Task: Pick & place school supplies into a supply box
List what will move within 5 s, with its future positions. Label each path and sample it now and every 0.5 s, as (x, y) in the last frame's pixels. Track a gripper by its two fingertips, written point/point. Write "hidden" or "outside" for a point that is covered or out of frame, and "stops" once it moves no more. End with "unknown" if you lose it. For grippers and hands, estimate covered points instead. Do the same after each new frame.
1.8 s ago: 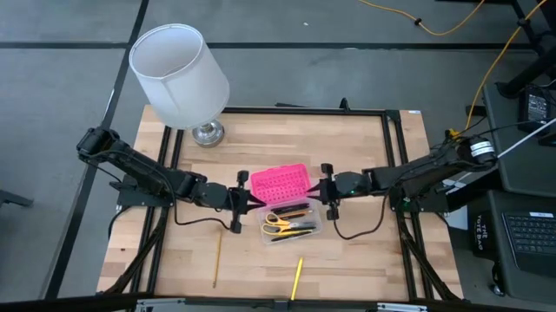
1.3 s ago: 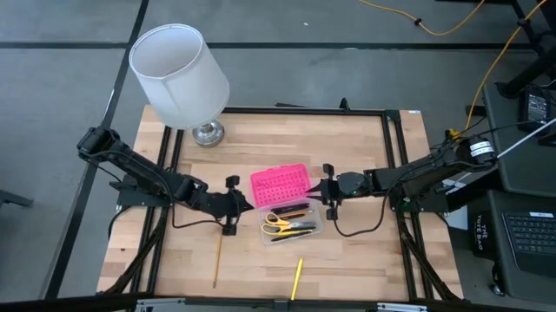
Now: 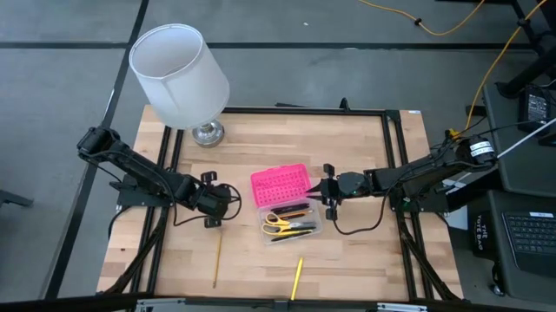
robot's left gripper: (224, 198)/(224, 203) (218, 195)/(218, 203) (212, 196)/(212, 203) (207, 195)/(207, 202) (209, 192)/(209, 198) (213, 192)/(213, 198) (212, 190)/(212, 195) (212, 190)/(212, 195) (215, 192)/(215, 192) (218, 191)/(218, 192) (232, 190)/(232, 190)

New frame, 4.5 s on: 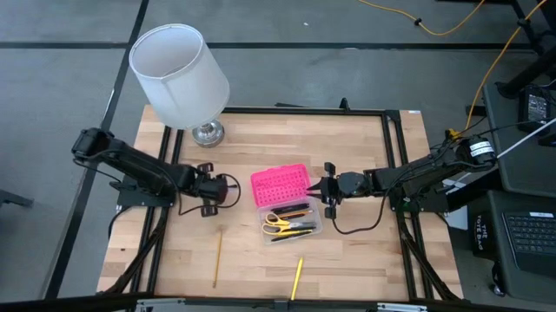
blue-gray pen: hidden (233, 190) (247, 200) (256, 212) (261, 217) (272, 210) (293, 214) (292, 215) (291, 216) (293, 219) (294, 222)
robot's left gripper: (218, 191)/(218, 192) (232, 190)/(232, 190) (251, 200)/(251, 200) (256, 210)/(256, 210) (262, 215)/(262, 215) (272, 209)/(272, 210) (290, 219)/(290, 219) (291, 215)/(291, 216) (287, 213)/(287, 216) (285, 214)/(284, 217) (259, 223)/(259, 226)
robot's right gripper: (306, 194)/(307, 190) (306, 194)/(307, 190) (307, 194)/(307, 190) (307, 194)/(307, 190) (304, 193)/(304, 188) (311, 196)/(311, 192) (322, 204)/(322, 200) (322, 201)/(322, 196) (322, 201)/(322, 196) (321, 203)/(321, 198) (312, 204)/(312, 199)

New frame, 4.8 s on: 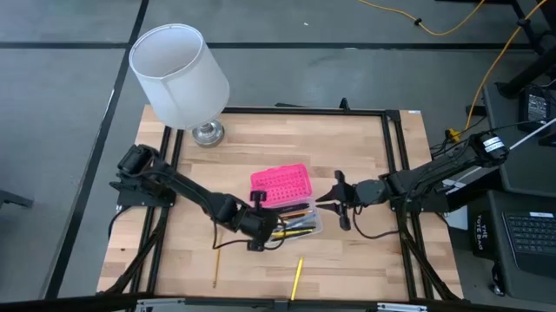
orange wooden pencil: (217, 259) (217, 259) (217, 259) (217, 259) (217, 259) (217, 259) (217, 259) (217, 259) (216, 259) (219, 254) (223, 248)
robot's left gripper: (272, 219)/(272, 222) (240, 232)/(242, 234) (232, 242)/(234, 244) (225, 245)/(227, 247) (211, 247)/(216, 249) (213, 251)/(222, 254) (216, 251)/(224, 255) (213, 254)/(219, 257) (214, 252)/(215, 252) (220, 249)/(220, 249) (228, 239)/(228, 239)

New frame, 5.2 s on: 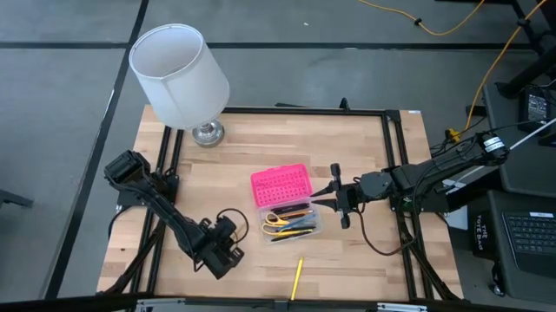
orange wooden pencil: (225, 245) (236, 238) (244, 230) (249, 228) (254, 225) (268, 219) (284, 213) stops
robot's left gripper: (232, 240)/(232, 240) (245, 232)/(245, 232) (260, 224)/(261, 225) (264, 223)/(264, 224) (266, 223)/(266, 223) (274, 214)/(274, 214) (289, 213)/(289, 214) (296, 213)/(296, 213) (293, 207)/(293, 207) stops
robot's right gripper: (312, 202)/(311, 197) (312, 202)/(311, 197) (311, 202)/(310, 197) (311, 202)/(310, 197) (313, 203)/(312, 197) (315, 210)/(314, 205) (318, 211)/(317, 206) (330, 213)/(329, 208) stops

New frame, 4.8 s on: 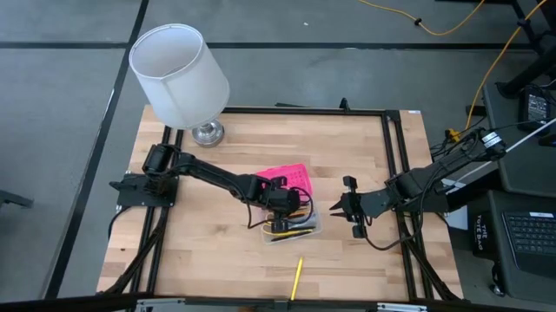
robot's left gripper: (291, 208)/(291, 209) (290, 210)/(290, 215) (294, 225)/(294, 231) (287, 241)/(286, 247) (275, 240)/(275, 241) (255, 236)/(255, 236) (253, 226)/(253, 226) stops
robot's right gripper: (331, 215)/(330, 210) (331, 215)/(330, 210) (330, 216)/(329, 211) (327, 217)/(326, 212) (314, 234)/(313, 232) (307, 247)/(307, 247) (298, 254)/(298, 254) (300, 260)/(299, 259) (301, 266)/(297, 261) (305, 269)/(299, 263) (305, 272)/(299, 266)

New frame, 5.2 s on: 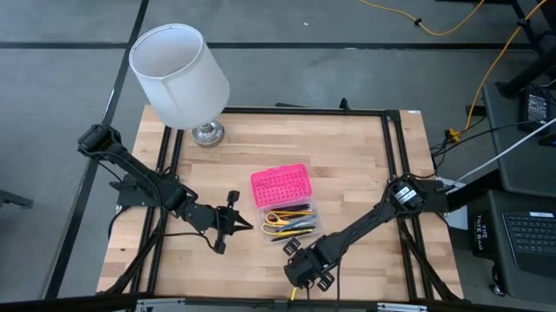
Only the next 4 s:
yellow mechanical pencil: (297, 279) (299, 273) (301, 263) (307, 249) (314, 233) (311, 223) (308, 213) (305, 212) (296, 220)
robot's left gripper: (253, 227)/(253, 227) (253, 227)/(253, 227) (253, 227)/(253, 227) (253, 227)/(253, 227) (253, 225)/(253, 226) (255, 218)/(255, 218) (255, 213)/(255, 213) (259, 200)/(259, 201) (262, 187)/(262, 187)
robot's right gripper: (304, 272)/(298, 266) (302, 270)/(300, 268) (308, 261)/(307, 259) (316, 247)/(315, 245) (320, 233)/(319, 231) (314, 227)/(314, 224) (308, 213)/(307, 211) (307, 211)/(306, 209) (302, 222)/(301, 219)

